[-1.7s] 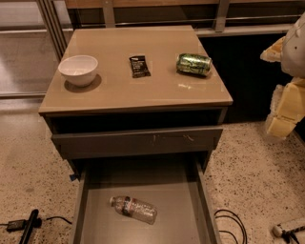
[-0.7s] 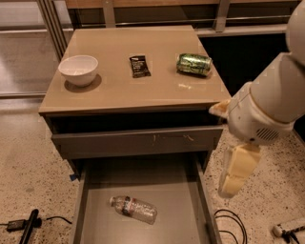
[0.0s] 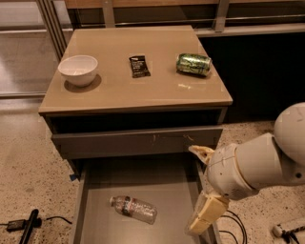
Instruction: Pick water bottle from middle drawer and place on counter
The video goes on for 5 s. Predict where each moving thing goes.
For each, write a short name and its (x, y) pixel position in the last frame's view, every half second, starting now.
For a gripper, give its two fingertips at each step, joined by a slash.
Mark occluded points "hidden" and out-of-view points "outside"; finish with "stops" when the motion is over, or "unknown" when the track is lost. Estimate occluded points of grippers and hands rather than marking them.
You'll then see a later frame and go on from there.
robot gripper with yellow fingers: (189, 148)/(190, 233) (186, 149)/(176, 227) (183, 151)/(169, 227) (182, 154)/(167, 226) (186, 156)/(169, 221) (176, 144)/(153, 200) (172, 136)/(147, 189) (172, 136)/(146, 190) (170, 148)/(150, 207) (168, 153)/(150, 213) (164, 155)/(148, 215)

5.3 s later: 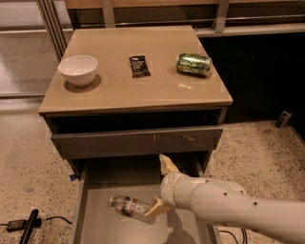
robot gripper with yellow fingers: (160, 154)/(145, 215) (157, 163)/(142, 221) (154, 168)/(141, 224) (151, 173)/(140, 227) (146, 177)/(136, 229) (142, 180)/(131, 230) (140, 182)/(129, 232) (139, 184)/(128, 233) (137, 189)/(129, 227) (134, 194)/(129, 220) (133, 197)/(129, 216)

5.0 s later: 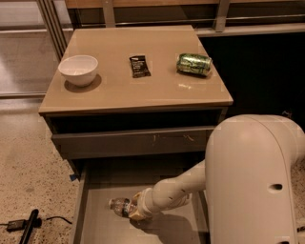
clear plastic water bottle: (133, 210) (133, 211) (134, 211) (138, 206) (149, 198) (161, 183) (167, 163) (168, 155) (168, 134) (172, 112) (179, 92)
robot gripper with yellow fingers: (133, 197)/(129, 216) (133, 198)/(129, 216) (134, 198)/(130, 216) (140, 193)/(136, 213) (151, 188)/(147, 207) (162, 172)/(159, 191) (167, 150)/(165, 170) (168, 142)/(166, 163) (166, 122)/(166, 142) (170, 100)/(170, 120) (176, 79)/(178, 102)

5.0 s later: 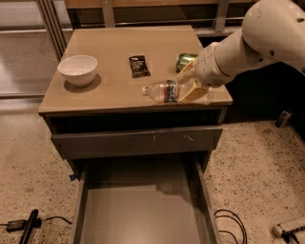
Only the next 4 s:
clear plastic water bottle: (179, 92) (180, 86) (174, 80) (163, 74) (154, 71) (151, 75) stops
robot gripper with yellow fingers: (176, 79)/(178, 102) (176, 72)/(179, 95) (169, 67)/(173, 89) (158, 61)/(162, 82) (150, 58)/(154, 78) (149, 63)/(151, 81) (148, 65)/(151, 82) (149, 64)/(151, 83) (150, 62)/(152, 84)

